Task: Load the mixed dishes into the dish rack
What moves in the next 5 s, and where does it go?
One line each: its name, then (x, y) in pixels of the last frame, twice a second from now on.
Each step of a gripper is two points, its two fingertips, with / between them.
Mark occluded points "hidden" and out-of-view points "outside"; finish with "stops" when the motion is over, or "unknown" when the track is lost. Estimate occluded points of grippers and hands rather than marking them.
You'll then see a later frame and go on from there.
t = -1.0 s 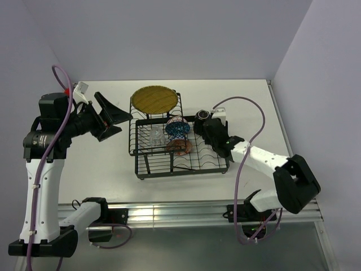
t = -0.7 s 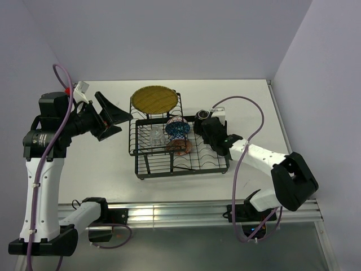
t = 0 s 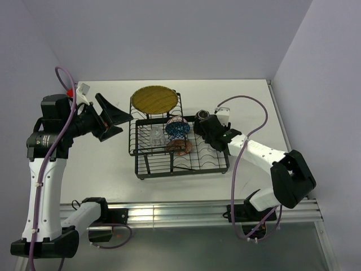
clear drinking glass: hidden hidden hidden hidden hidden hidden (182, 91) (169, 88) (157, 92) (155, 103) (160, 117)
robot's left gripper: (122, 129)/(132, 117) (122, 130)/(131, 118) (122, 131)/(132, 120) (122, 131)/(132, 119) (121, 123)/(130, 114) (142, 119)/(149, 112) (154, 113)/(151, 98) (152, 98)/(142, 84) (152, 93)/(142, 83) (148, 96)/(147, 96) (154, 109)/(154, 109)
robot's right gripper: (211, 138)/(222, 139) (207, 145)/(217, 146) (205, 149)/(215, 150) (207, 142)/(218, 142) (210, 119)/(222, 119) (194, 101)/(206, 99) (181, 78)/(191, 77) (169, 77)/(176, 75) (156, 83)/(162, 81) (154, 90)/(163, 88) (162, 108)/(167, 105)

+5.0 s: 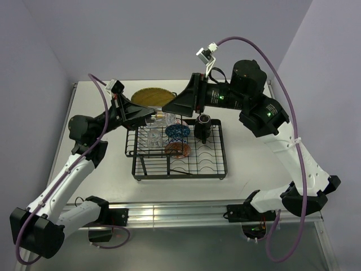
clear drinking glass: (160, 118) (159, 115) (158, 115) (156, 113) (153, 115) (174, 110) (198, 119) (210, 145) (212, 145) stops
robot's left gripper: (154, 110)/(154, 110) (153, 108)/(153, 108) (153, 108)/(152, 108) (151, 108)/(151, 107) (155, 111)/(143, 101) (150, 113)/(142, 97) (134, 111)/(133, 97) (126, 113)/(131, 101) (110, 124)/(122, 110) (109, 129)/(122, 115) (107, 133)/(118, 119)
robot's right gripper: (162, 109)/(168, 105) (165, 119)/(173, 115) (164, 116)/(170, 112) (162, 114)/(167, 111) (157, 115)/(161, 111) (180, 109)/(186, 107) (202, 123)/(212, 123) (208, 144)/(219, 144) (210, 146)/(220, 145) (206, 146)/(224, 145) (207, 134)/(227, 134)

